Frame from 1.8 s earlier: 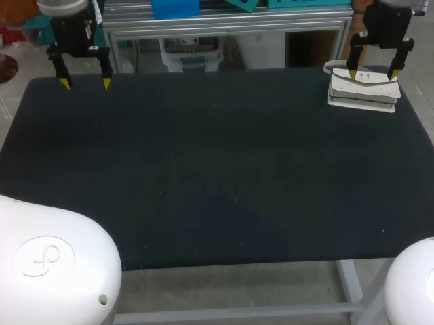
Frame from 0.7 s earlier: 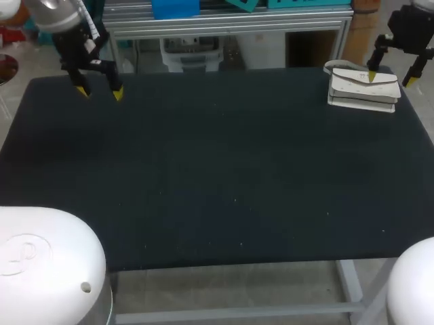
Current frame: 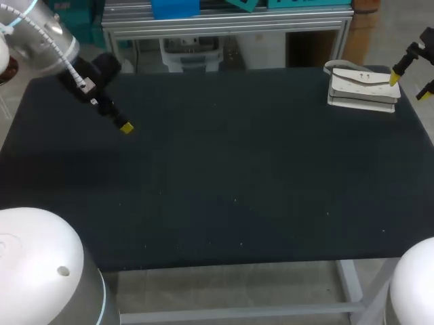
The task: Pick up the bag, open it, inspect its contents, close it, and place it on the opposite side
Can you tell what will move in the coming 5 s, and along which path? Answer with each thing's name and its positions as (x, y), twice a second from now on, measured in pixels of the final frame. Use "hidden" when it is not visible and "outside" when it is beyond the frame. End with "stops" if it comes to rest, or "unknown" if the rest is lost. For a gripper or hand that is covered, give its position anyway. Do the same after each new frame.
white handbag: (363, 89) (363, 89) (363, 89) (363, 89) (363, 89) (357, 92) (347, 97) (339, 105) (340, 105) (336, 106) (322, 116)
robot's left gripper: (121, 118) (135, 122) (140, 124) (147, 123) stops
robot's right gripper: (408, 90) (413, 94) (413, 90) (408, 87) (398, 89) (392, 90) (382, 99) (376, 105) (379, 97) (371, 101) (357, 112)

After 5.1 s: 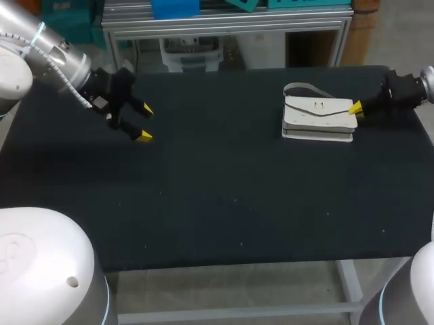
white handbag: (318, 118) (302, 126) (286, 133) (266, 144) (252, 150) (244, 156) (234, 160) (225, 162) (219, 163) stops
robot's right gripper: (353, 114) (342, 121) (331, 122) (300, 133) (285, 136) (279, 145) (269, 149) (261, 151) (256, 154) (269, 150) (282, 143)

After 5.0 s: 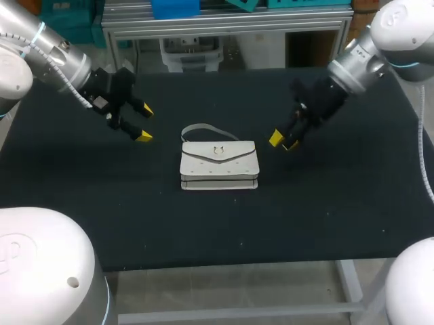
robot's left gripper: (147, 124) (147, 124) (156, 123) (171, 131) (176, 134) (188, 137) (195, 138) (197, 140) (199, 140) (201, 144) (205, 154)
robot's right gripper: (282, 143) (283, 139) (271, 149) (261, 162) (253, 168) (246, 172) stops

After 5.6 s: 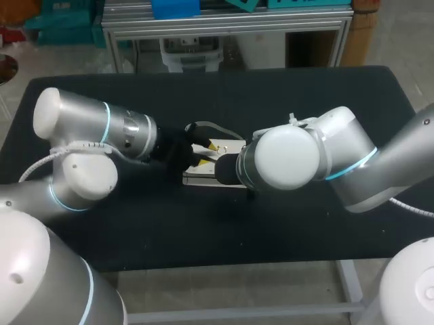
white handbag: (221, 162) (222, 160) (219, 160) (219, 160) (219, 160) (219, 159) (217, 156) (211, 148) (213, 142) (217, 137) (218, 137)
robot's left gripper: (209, 153) (212, 146) (202, 128) (203, 136) (210, 132) (211, 131) (211, 128) (206, 115) (203, 102) (207, 102) (209, 101)
robot's right gripper: (244, 170) (244, 170) (244, 170) (244, 170) (244, 170) (244, 170) (243, 169) (247, 163) (253, 151) (251, 138) (242, 124)

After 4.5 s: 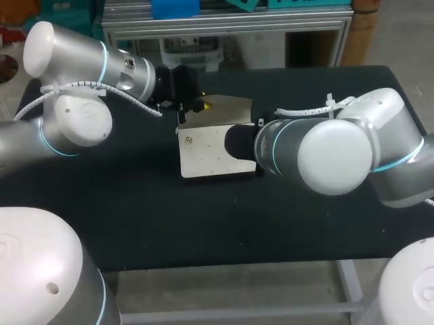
white handbag: (217, 137) (218, 137) (217, 134) (217, 131) (219, 134) (216, 130) (215, 129) (215, 129) (213, 123) (210, 133) (214, 135)
robot's right gripper: (251, 138) (242, 124) (236, 120) (234, 135) (234, 121) (233, 125) (232, 133) (233, 132) (232, 134) (227, 130) (233, 128)

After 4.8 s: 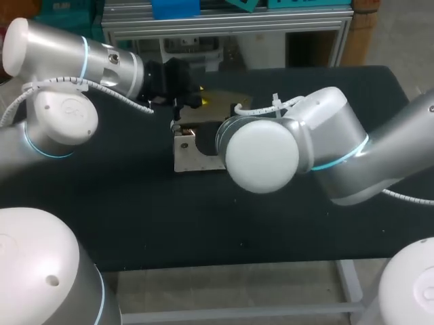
white handbag: (213, 133) (215, 138) (208, 140) (211, 139) (213, 138) (210, 139) (210, 140) (210, 141) (210, 142) stops
robot's left gripper: (205, 97) (210, 102) (205, 103) (204, 100) (206, 103) (203, 103) (204, 106) (203, 107) stops
robot's right gripper: (230, 131) (234, 124) (230, 127) (228, 129) (230, 127) (228, 135) (224, 146) (225, 150) (223, 143) (223, 146) (224, 152)

